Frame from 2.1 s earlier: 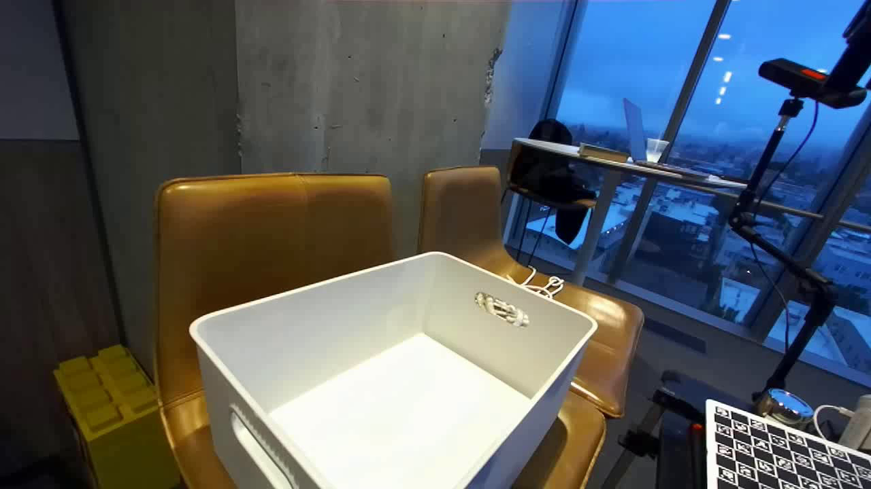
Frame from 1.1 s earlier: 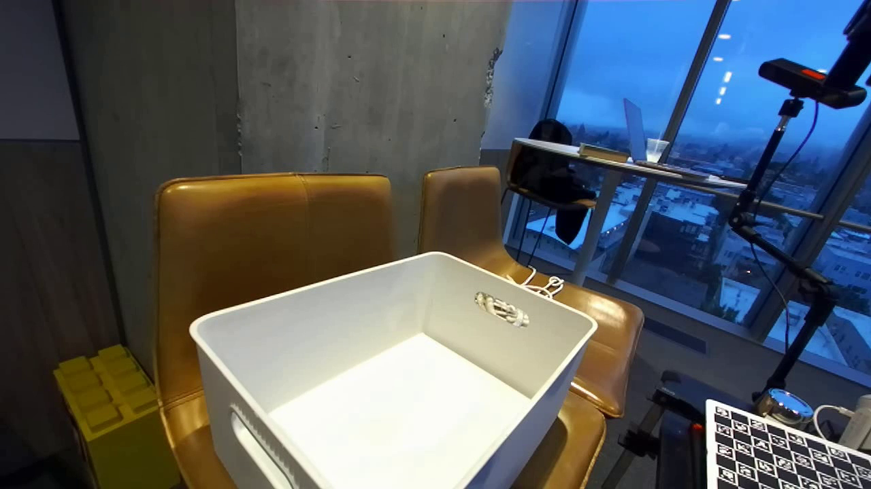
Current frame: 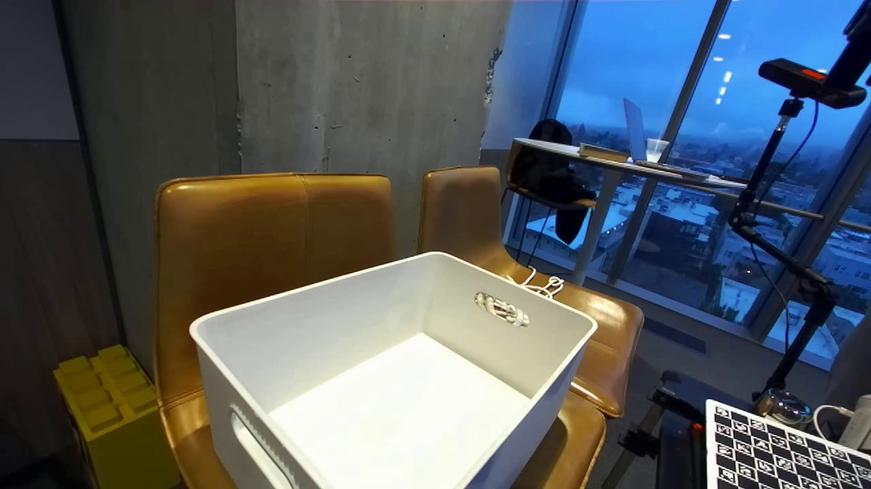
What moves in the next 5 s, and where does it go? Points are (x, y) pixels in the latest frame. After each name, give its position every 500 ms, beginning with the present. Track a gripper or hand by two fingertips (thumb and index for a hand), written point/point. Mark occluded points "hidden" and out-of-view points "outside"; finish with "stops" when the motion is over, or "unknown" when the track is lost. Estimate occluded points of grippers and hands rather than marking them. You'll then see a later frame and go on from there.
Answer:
white braided rope: (501, 311) (501, 311) (501, 311) (501, 311) (501, 311) (501, 311) (501, 311) (501, 311) (500, 302) (482, 255) (438, 169)
human hand: outside outside outside (866, 264)/(855, 269) (862, 276)/(847, 283) (856, 290)/(837, 299) (852, 298)/(831, 308) (860, 293)/(845, 301) outside outside outside
gripper: (837, 87)/outside (736, 103)/(749, 106) (598, 138)/(575, 139) (571, 189)/(534, 187) (563, 239)/(524, 238) (561, 274)/(522, 277) (546, 293)/(509, 298) (531, 306)/(510, 310) (515, 292)/(510, 293) (510, 220)/(505, 220) (479, 99)/(473, 99)

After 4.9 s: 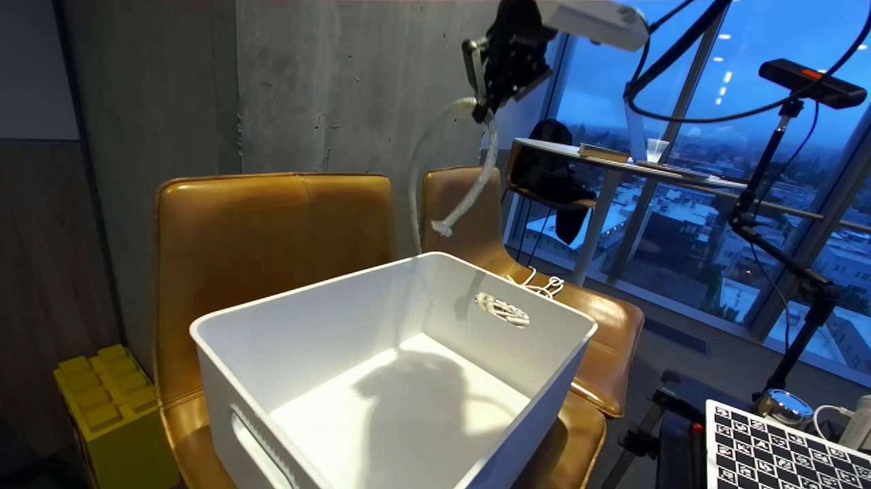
white braided rope: (449, 183) (379, 102) (389, 109) (480, 153) (413, 157) (417, 339) (419, 417) stops
human hand: outside outside outside outside outside outside outside (862, 271)/(845, 278) (859, 282)/(841, 291) (857, 291)/(837, 301) (854, 298)/(832, 309)
gripper: (484, 119)/(478, 118) outside outside outside outside outside (560, 128)/(504, 133) (587, 219)/(546, 227) (566, 276)/(528, 283) (532, 282)/(495, 291) (523, 300)/(486, 312)

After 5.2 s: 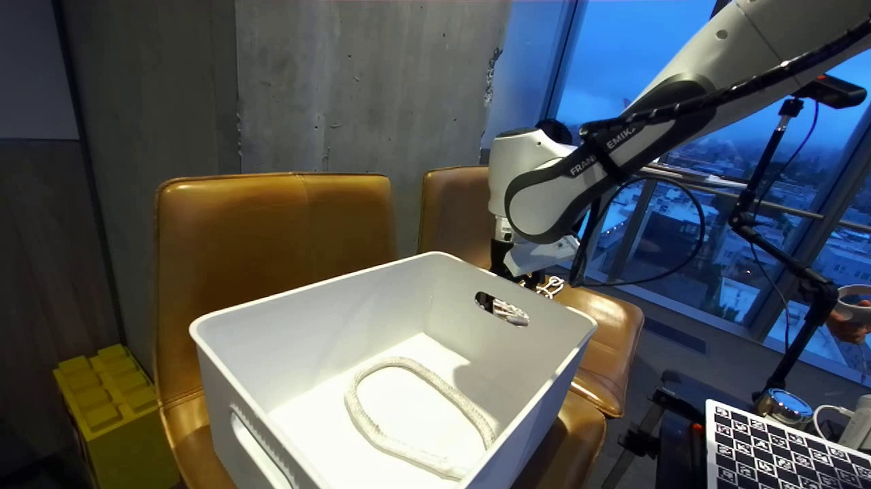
white plastic bin: (393, 380) (393, 380) (393, 380) (384, 384) (376, 387) stops
white braided rope: (419, 417) (419, 417) (419, 417) (412, 424) (406, 429) stops
human hand: (853, 300)/(830, 312) (855, 307)/(831, 320) (862, 314)/(843, 328) (859, 318)/(839, 330) (857, 315)/(835, 326) (860, 299)/(839, 311) (863, 300)/(842, 311) (863, 306)/(842, 318) (862, 301)/(841, 313) (861, 293)/(841, 304) (858, 298)/(836, 310)
gripper: (526, 300)/(491, 314) (527, 312)/(493, 327) (521, 315)/(488, 330) (517, 329)/(485, 344) (515, 331)/(498, 339) (510, 327)/(510, 327) (509, 314)/(506, 315) (524, 315)/(500, 325) (524, 311)/(487, 326) (513, 303)/(476, 317) (509, 298)/(471, 311)

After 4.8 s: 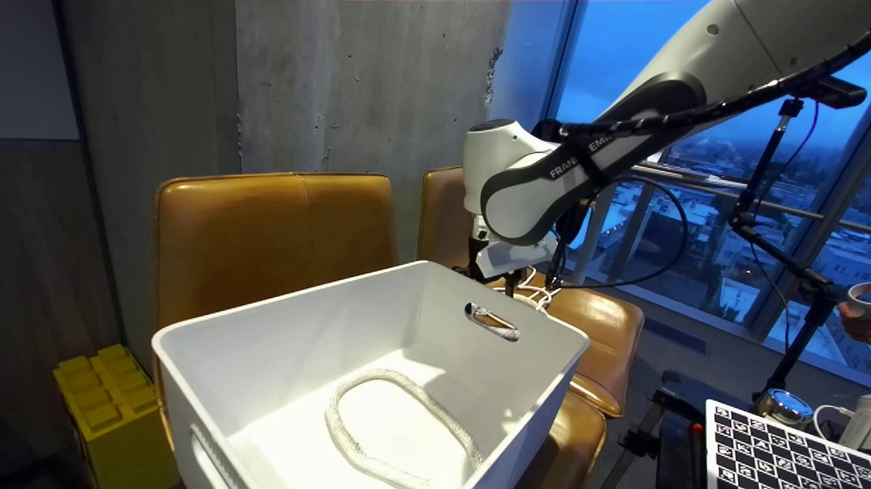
thick white twisted rope: (498, 319) (498, 321) (497, 322) (497, 323) (497, 323) (495, 306) (493, 287) (487, 263) (428, 179) (369, 94) (400, 98)
gripper: (508, 296)/(470, 310) (510, 305)/(472, 318) (497, 303)/(458, 316) (496, 308)/(460, 320) (486, 315)/(472, 320) (485, 318)/(480, 319) (487, 296)/(483, 298) (476, 214)/(471, 215) (442, 102)/(436, 101) outside outside

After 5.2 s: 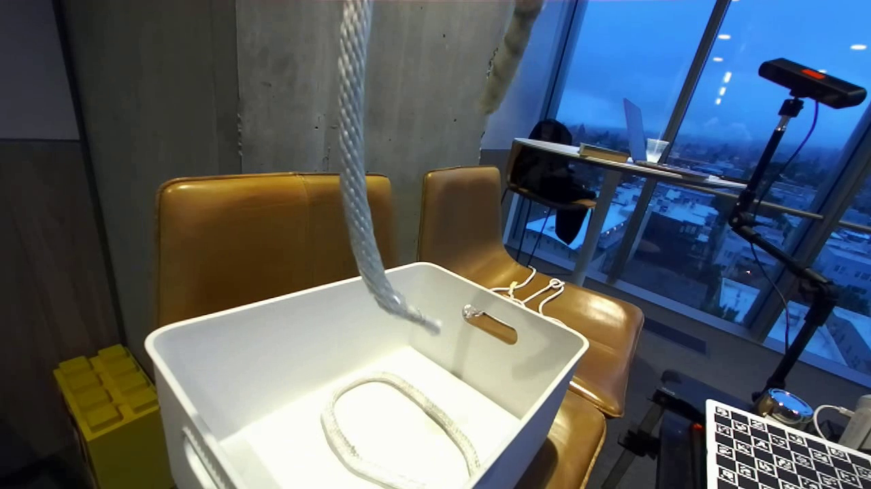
thick white twisted rope: (415, 102) (418, 134) (421, 168) (402, 281) (378, 403) stops
human hand: outside outside outside outside outside (867, 268)/(854, 275) (868, 287)/(859, 294) (870, 291)/(858, 301) (863, 299)/(843, 309) (867, 311)/(853, 320) (868, 314)/(856, 322)
gripper: outside outside (432, 38)/(421, 35) (463, 76)/(412, 71) (521, 144)/(463, 149) (562, 205)/(521, 211) (575, 265)/(537, 275) (583, 295)/(546, 303) (595, 308)/(557, 316) (586, 320)/(550, 327) (570, 332)/(544, 339)

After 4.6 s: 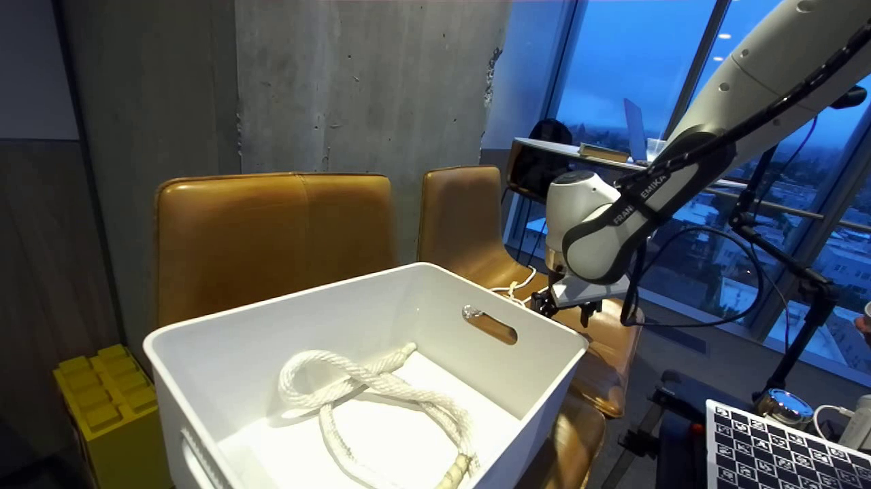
thin white cord: (543, 326) (543, 326) (543, 326) (534, 317) (505, 278) (465, 223) (437, 311) (410, 398) (407, 412) stops
human hand: (868, 314)/(856, 322) (868, 314)/(856, 322) (868, 314)/(857, 322) (868, 314)/(857, 322) outside outside outside outside outside (853, 262)/(830, 269) (844, 281)/(818, 291)
gripper: (583, 323)/(548, 330) (566, 334)/(544, 340) (559, 337)/(556, 338) (552, 320)/(549, 321) (521, 232)/(518, 232) (491, 124)/(487, 123) outside (449, 68)/(420, 60) (516, 150)/(463, 149) (564, 200)/(522, 204) (552, 240)/(514, 246)

